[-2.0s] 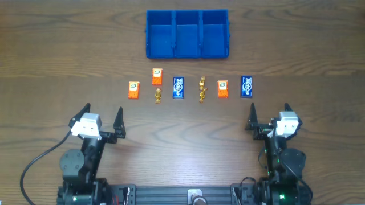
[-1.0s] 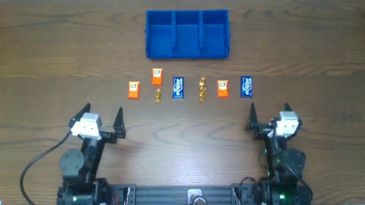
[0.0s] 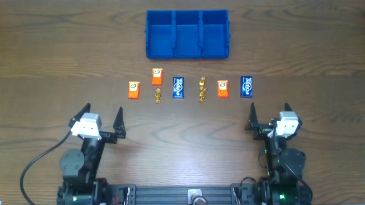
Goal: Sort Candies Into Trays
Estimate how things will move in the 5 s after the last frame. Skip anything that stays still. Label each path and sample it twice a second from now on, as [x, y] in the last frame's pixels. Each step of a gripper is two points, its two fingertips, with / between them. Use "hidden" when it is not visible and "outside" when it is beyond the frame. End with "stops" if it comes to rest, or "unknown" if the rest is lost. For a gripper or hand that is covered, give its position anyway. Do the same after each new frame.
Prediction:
orange Tic Tac box: [133, 90] [133, 90] [133, 90] [133, 90] [133, 90] hidden [163, 44] hidden hidden hidden hidden
robot's left gripper: [94, 100]/[124, 107] [103, 65]/[132, 69] [125, 84]/[150, 84] [125, 86]/[148, 86] [134, 84]/[142, 84] outside [156, 20]/[171, 20] [152, 29]/[179, 29] [155, 71]/[176, 71] [154, 74]/[173, 74] [158, 74]/[166, 74]

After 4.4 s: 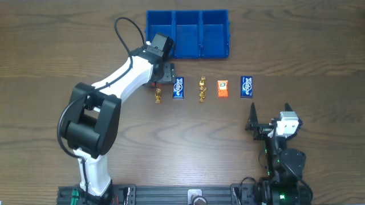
orange Tic Tac box: [157, 78] hidden hidden hidden [164, 44] stops
robot's left gripper: [154, 73]/[174, 72] [158, 74]/[166, 74] [163, 44]/[172, 44] [158, 23]/[167, 23] [158, 25]/[179, 24] [222, 81]/[241, 82] [221, 88]/[238, 87] [224, 88]/[233, 88] [199, 31]/[210, 30] [156, 19]/[165, 18] [160, 26]/[169, 26]

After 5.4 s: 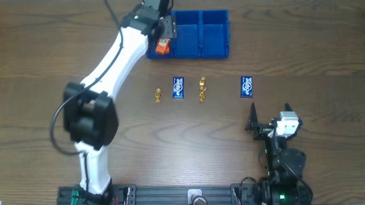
robot's left gripper: [154, 23]/[175, 23] [76, 24]/[109, 25] [76, 91]/[109, 95] [95, 101]/[124, 106] stops
robot's right gripper: [255, 102]/[286, 103] [255, 102]/[286, 103] [255, 102]/[286, 103] [255, 102]/[286, 103] [255, 102]/[286, 103] [250, 77]/[281, 78] [233, 87]/[259, 87] [237, 89]/[255, 90] [242, 87]/[249, 87] [193, 14]/[202, 13] [184, 26]/[192, 25]

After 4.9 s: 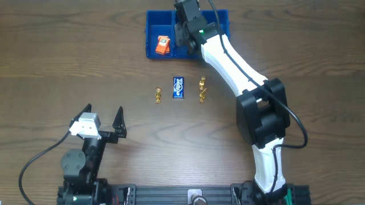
blue Eclipse pack: [178, 88] [178, 88] [178, 88] [178, 88] [178, 87] hidden hidden hidden hidden hidden [188, 43]
robot's right gripper: [183, 26]/[191, 26] [176, 27]/[198, 25] [162, 64]/[188, 61] [169, 87]/[190, 86] [173, 90]/[185, 90] [175, 86]/[184, 86] [186, 13]/[196, 13] [184, 26]/[194, 26] [172, 28]/[200, 25] [144, 82]/[171, 77] [146, 92]/[171, 90]

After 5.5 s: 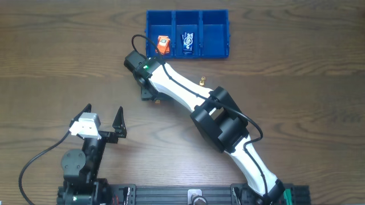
gold-wrapped candy: [158, 95] [158, 95] [158, 95] hidden hidden hidden hidden [222, 39] stops
robot's right gripper: [151, 93]/[166, 93] [154, 92]/[160, 92] [156, 94]/[159, 94] [178, 44]/[182, 44] [215, 1]/[218, 1] [208, 2]/[224, 3] [199, 30]/[219, 28] [195, 88]/[211, 88] [194, 93]/[208, 94] [199, 93]/[204, 93] [209, 45]/[214, 45]

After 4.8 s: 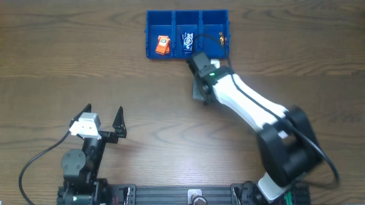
gold-wrapped candy: hidden [202, 83] [202, 83] hidden hidden hidden hidden hidden hidden hidden [208, 44]
robot's right gripper: [204, 88]/[208, 89] [215, 25]/[219, 25] [203, 30]/[229, 28] [187, 50]/[218, 47] [187, 81]/[212, 82] [192, 80]/[215, 82] [195, 80]/[212, 82] [199, 81]/[206, 81] [207, 48]/[211, 49] [218, 16]/[222, 16] [206, 17]/[231, 16]

